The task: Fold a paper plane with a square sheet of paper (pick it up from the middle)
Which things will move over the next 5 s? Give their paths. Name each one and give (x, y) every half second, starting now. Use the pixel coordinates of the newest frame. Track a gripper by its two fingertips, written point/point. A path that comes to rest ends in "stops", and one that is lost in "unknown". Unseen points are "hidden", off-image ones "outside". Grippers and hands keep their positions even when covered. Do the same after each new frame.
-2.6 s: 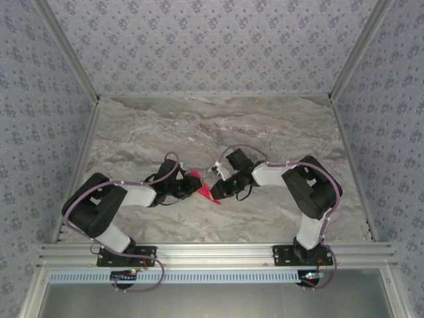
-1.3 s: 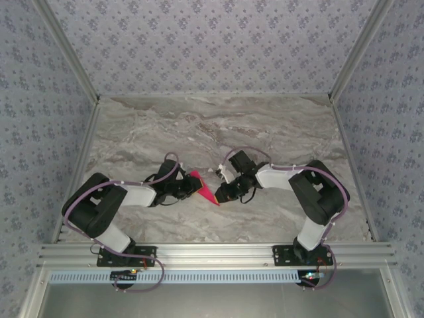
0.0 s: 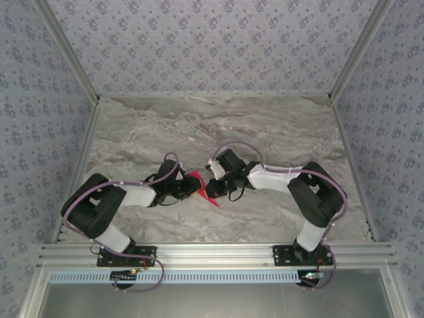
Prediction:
robot's right gripper: (206, 195)/(206, 195) (207, 197)/(207, 197) (207, 198)/(207, 198) (206, 198)/(206, 198) (210, 202)/(210, 202) (214, 206)/(214, 206) (217, 206)/(218, 206) (219, 208)/(220, 208) (205, 198)/(205, 198) (206, 202)/(206, 202) (207, 201)/(207, 201)

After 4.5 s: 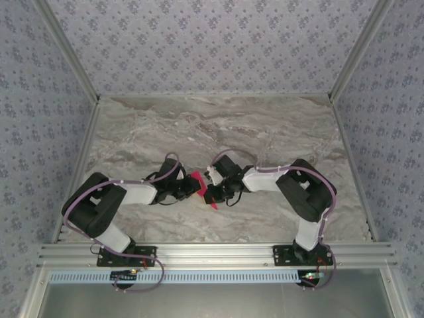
robot's left gripper: (199, 189)/(200, 187) (203, 188)/(205, 187) (203, 191)/(205, 190) (203, 191)/(204, 190) (202, 189)/(204, 188) (194, 180)/(197, 179) (192, 181)/(195, 180) (182, 175)/(185, 174) (185, 171)/(188, 170) (209, 191)/(209, 190) (199, 183)/(200, 183)
robot's right gripper: (206, 202)/(206, 202) (207, 201)/(207, 201) (208, 201)/(208, 201) (208, 198)/(209, 198) (209, 198)/(210, 198) (212, 199)/(212, 199) (212, 199)/(212, 199) stops

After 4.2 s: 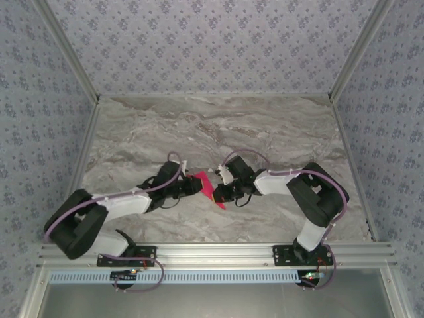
robot's left gripper: (200, 184)/(202, 184) (208, 190)/(209, 190) (188, 176)/(189, 176) (183, 167)/(184, 167) (200, 182)/(200, 182) stops
robot's right gripper: (214, 200)/(214, 200) (214, 200)/(214, 200) (215, 200)/(215, 200) (214, 199)/(214, 199) (213, 195)/(213, 195) (213, 195)/(213, 195) (208, 192)/(208, 192) (207, 192)/(207, 192) (218, 201)/(218, 201) (226, 207)/(226, 207) (224, 202)/(224, 202)

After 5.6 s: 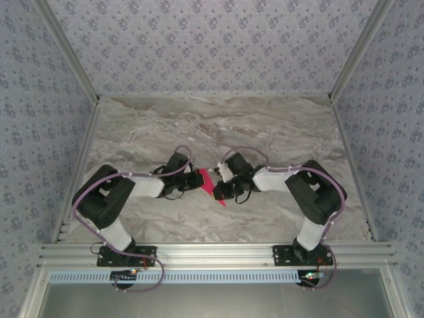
red paper plane: (205, 183) (205, 183) (205, 183) (205, 183) (205, 183) (204, 184) (202, 185) (203, 185) (204, 185) (209, 177) (216, 164)
robot's left gripper: (202, 181)/(202, 181) (202, 180)/(202, 180) (193, 157)/(209, 152) (196, 174)/(214, 170) (195, 180)/(209, 178) (196, 185)/(207, 183) (194, 187)/(204, 185) (194, 188)/(207, 185) (197, 187)/(204, 185) (197, 179)/(197, 179) (207, 163)/(207, 163)
robot's right gripper: (214, 197)/(214, 197) (229, 206)/(230, 205) (232, 169)/(247, 169) (244, 170)/(263, 173) (245, 168)/(263, 172) (245, 169)/(262, 173) (245, 170)/(262, 175) (245, 172)/(262, 176) (245, 172)/(261, 177) (245, 172)/(261, 176) (247, 162)/(264, 167)

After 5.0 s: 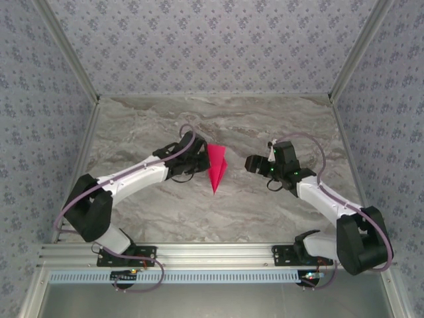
red paper plane: (216, 164) (214, 177) (214, 178) (214, 178) (214, 178) (215, 178) (221, 180) (227, 181) (226, 181) (224, 180) (222, 180)
robot's left gripper: (207, 163)/(207, 163) (205, 178)/(205, 178) (205, 179)/(205, 179) (205, 178)/(205, 178) (207, 178)/(207, 178) (207, 178)/(207, 178) (198, 180)/(207, 176) (172, 180)/(193, 172) (168, 183)/(189, 174) stops
robot's right gripper: (247, 163)/(264, 167) (224, 175)/(234, 175) (216, 182)/(223, 181) (215, 187)/(223, 186) (211, 188)/(220, 186) (216, 187)/(220, 186) (219, 186)/(220, 185) (229, 184)/(232, 184) (228, 184)/(232, 184) (225, 182)/(229, 182) (224, 184)/(227, 184)

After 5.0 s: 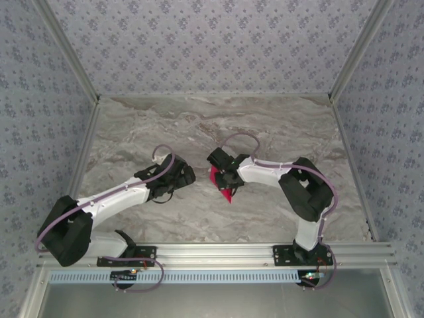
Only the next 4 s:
red paper plane: (222, 180) (225, 155) (228, 151) (231, 148) stops
robot's left gripper: (167, 183)/(188, 175) (164, 185)/(185, 176) (162, 185)/(184, 176) (157, 182)/(179, 172) (127, 158)/(151, 147) (104, 170)/(128, 161) (118, 161)/(141, 157) (123, 158)/(145, 157) (120, 153)/(142, 151)
robot's right gripper: (224, 184)/(227, 184) (227, 158)/(228, 158) (232, 153)/(234, 153) (229, 152)/(236, 152) (245, 117)/(269, 120) (293, 154)/(317, 160) (289, 153)/(312, 156) (279, 154)/(301, 153) (282, 151)/(304, 152)

